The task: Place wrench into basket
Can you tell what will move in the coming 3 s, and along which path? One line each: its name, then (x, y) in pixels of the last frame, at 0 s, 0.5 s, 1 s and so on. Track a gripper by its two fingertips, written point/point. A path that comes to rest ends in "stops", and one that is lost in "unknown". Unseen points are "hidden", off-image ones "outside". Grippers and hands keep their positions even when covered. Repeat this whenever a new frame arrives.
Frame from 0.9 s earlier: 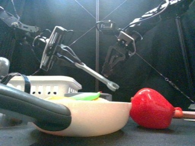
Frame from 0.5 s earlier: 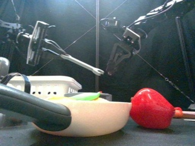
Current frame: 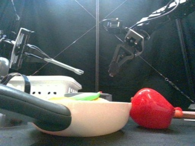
silver wrench: (64, 66) (55, 80) hidden (51, 86) (50, 85) (49, 85) (47, 85)
white plastic basket: (44, 91) (44, 91) (43, 86) (42, 90) stops
left gripper: (50, 58)/(47, 62) (43, 70)/(41, 74) (35, 76)/(33, 79) (41, 71)/(37, 75) (46, 64)/(41, 70) (48, 61)/(42, 69) (48, 61)/(40, 70)
right gripper: (112, 77)/(109, 75) (114, 79)/(112, 77) (114, 79)/(112, 77) (113, 79)/(111, 77) (113, 79)/(111, 77) (113, 80)/(111, 78) (113, 81)/(111, 79)

